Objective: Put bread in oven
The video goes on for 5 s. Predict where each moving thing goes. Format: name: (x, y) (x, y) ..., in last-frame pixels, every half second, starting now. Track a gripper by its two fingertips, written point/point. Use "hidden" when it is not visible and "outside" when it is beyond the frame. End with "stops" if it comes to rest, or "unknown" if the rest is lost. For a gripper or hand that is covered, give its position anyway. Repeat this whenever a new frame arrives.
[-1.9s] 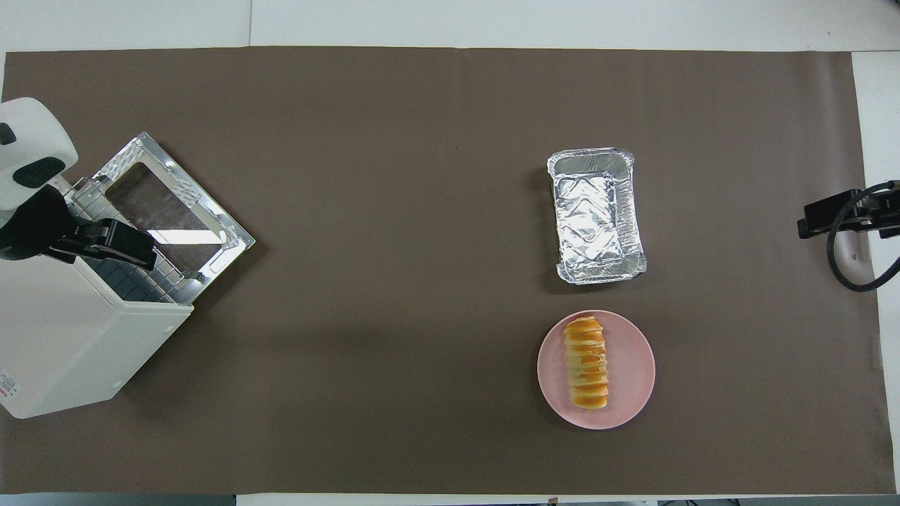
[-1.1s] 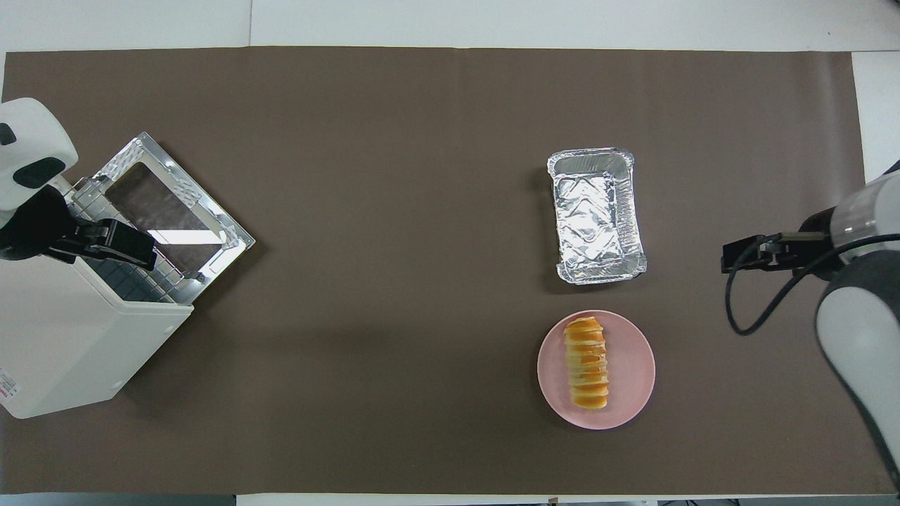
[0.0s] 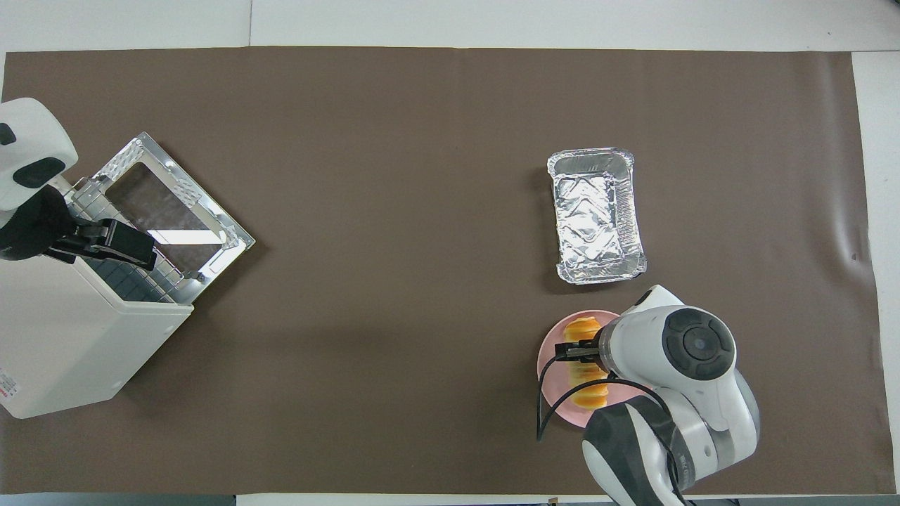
golden ridged bread loaf: (586, 363) (585, 364) (623, 331) (652, 236) (624, 202) (590, 213) (582, 225) stops
robot's right gripper: (615, 351)/(568, 353) (591, 357)/(579, 357) (618, 331)/(612, 331) (659, 219)/(653, 219) (614, 192)/(609, 192) (589, 207)/(585, 208) (586, 214)/(575, 216) (627, 198)/(578, 204) (675, 196)/(625, 199) (654, 218)/(618, 220) (636, 222)/(631, 222)

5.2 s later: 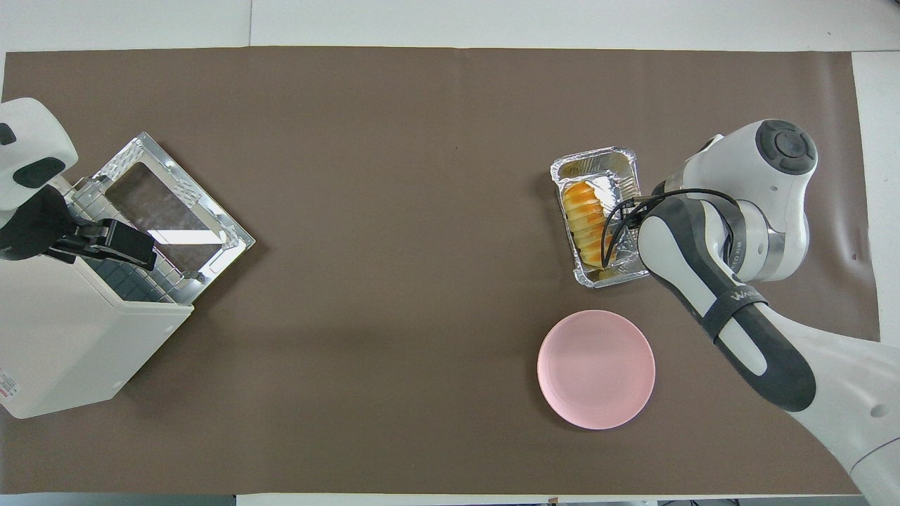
golden ridged bread loaf: (586, 225) (570, 213) (461, 201) (386, 212) (375, 219) stops
aluminium foil tray: (602, 216) (586, 203) (472, 193) (393, 206) (382, 214) stops
robot's left gripper: (145, 260)/(70, 254) (145, 260)/(70, 254) (145, 260)/(70, 254) (145, 260)/(70, 254) (145, 260)/(70, 254) (145, 260)/(70, 254) (145, 260)/(70, 254) (145, 260)/(70, 254) (146, 262)/(71, 257) (208, 241)/(133, 241) (406, 201)/(344, 211)
robot's right gripper: (634, 221)/(633, 222) (606, 205)/(605, 205) (488, 203)/(487, 203) (423, 220)/(422, 220) (426, 229)/(416, 229) (469, 216)/(419, 213) (554, 208)/(496, 203) (710, 221)/(647, 224) (797, 241)/(727, 245) (826, 235)/(750, 241) (846, 233)/(771, 235)

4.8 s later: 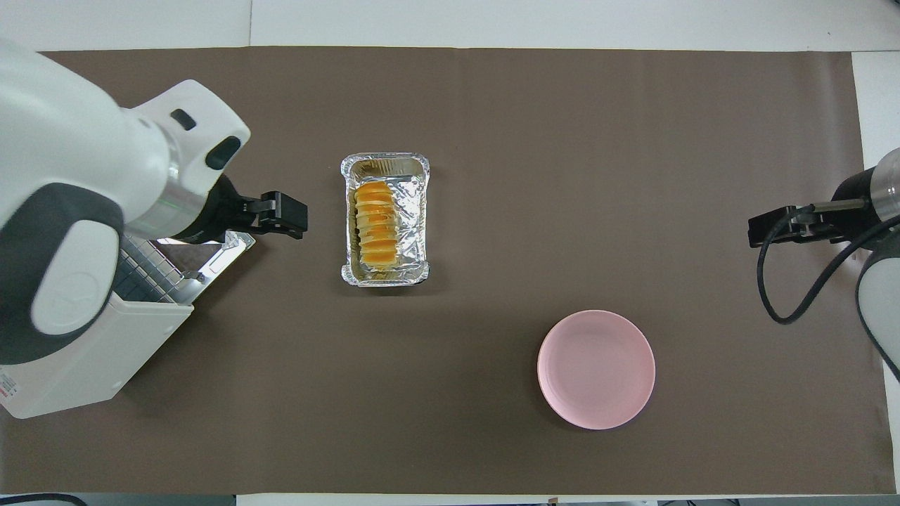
golden ridged bread loaf: (375, 224) (375, 224) (375, 224) (375, 224) (373, 227) (362, 224) (290, 205) (187, 196) (130, 204) (117, 223) (107, 247)
aluminium foil tray: (385, 219) (385, 219) (385, 219) (385, 220) (383, 221) (369, 221) (290, 205) (187, 197) (128, 207) (111, 225) (108, 238)
robot's left gripper: (345, 219)/(278, 227) (433, 193)/(377, 201) (443, 204)/(392, 212) (437, 208)/(393, 216) (417, 218)/(416, 218) (405, 211)/(404, 211) (321, 171)/(320, 171) (208, 149)/(208, 149) (142, 163)/(142, 164) (136, 196)/(135, 196) (131, 211)/(130, 211)
robot's right gripper: (840, 232)/(765, 235) (836, 237)/(763, 238) (839, 233)/(766, 233) (845, 221)/(771, 221) (844, 222)/(770, 222) (847, 226)/(773, 226) (854, 227)/(778, 227) (864, 224)/(786, 225) stops

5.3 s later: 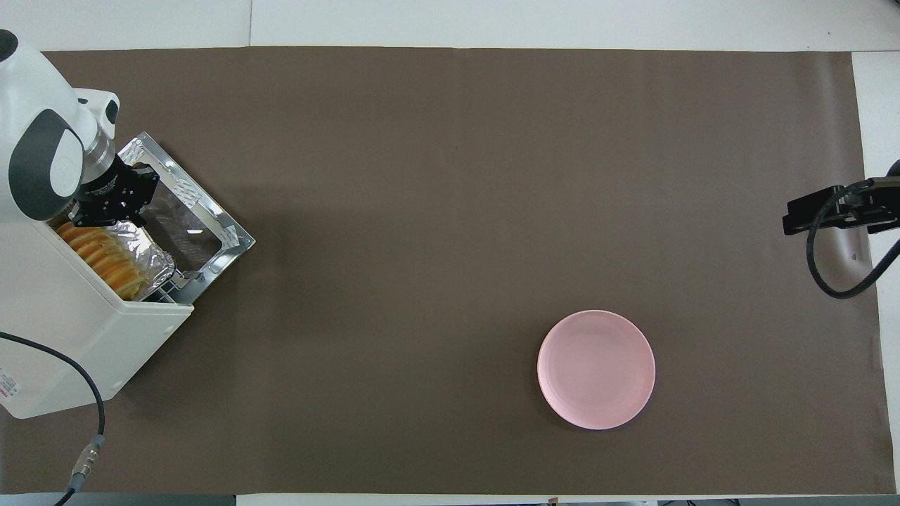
robot's left gripper: (135, 219)/(135, 219) (129, 221)/(128, 221) (116, 223)/(115, 223) (112, 223)/(111, 224) (123, 208)/(92, 223) (130, 167)/(66, 187) (152, 160)/(85, 173) (116, 179)/(38, 189) (112, 234)/(31, 240) (113, 258)/(34, 262) (104, 258)/(24, 264)

